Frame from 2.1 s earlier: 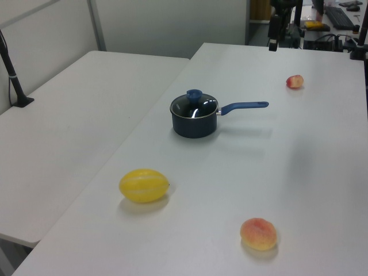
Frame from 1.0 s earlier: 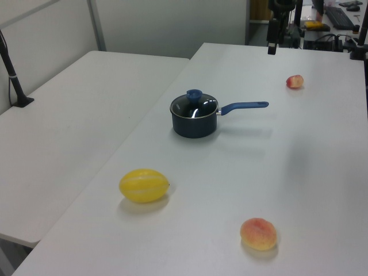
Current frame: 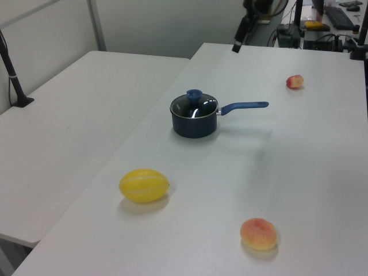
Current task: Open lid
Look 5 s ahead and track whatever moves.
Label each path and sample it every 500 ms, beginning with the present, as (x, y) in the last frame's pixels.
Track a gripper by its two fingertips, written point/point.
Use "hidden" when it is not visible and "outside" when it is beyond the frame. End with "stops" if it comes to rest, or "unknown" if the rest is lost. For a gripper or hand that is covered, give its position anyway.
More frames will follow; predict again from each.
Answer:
glass lid with blue knob: (194, 105) (194, 105) (194, 105) (194, 105) (194, 105) (194, 105) (194, 105) (193, 95) (194, 79) (218, 62) (254, 68)
gripper: (244, 41)/(236, 51) (224, 54)/(214, 65) (210, 71)/(197, 82) (201, 81)/(187, 94) (199, 87)/(186, 101) (199, 87)/(186, 102) (195, 92)/(188, 102) (194, 88)/(186, 97) (197, 65)/(188, 74) (220, 48)/(211, 57) (255, 54)/(247, 64)

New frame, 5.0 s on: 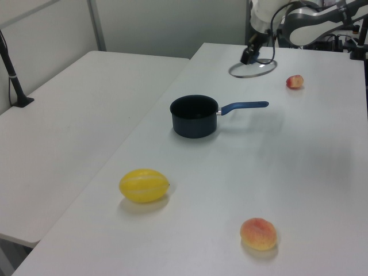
glass lid with blue knob: (253, 67) (284, 83) (301, 100) (297, 112) (293, 115) (293, 118) (294, 121) stops
gripper: (254, 54)/(246, 64) (282, 72)/(277, 83) (297, 88)/(293, 100) (295, 99)/(292, 111) (293, 102)/(288, 113) (294, 105)/(288, 118) (303, 102)/(296, 121) (303, 97)/(295, 115) (294, 78)/(284, 94) (285, 41)/(271, 51) (281, 32)/(273, 42)

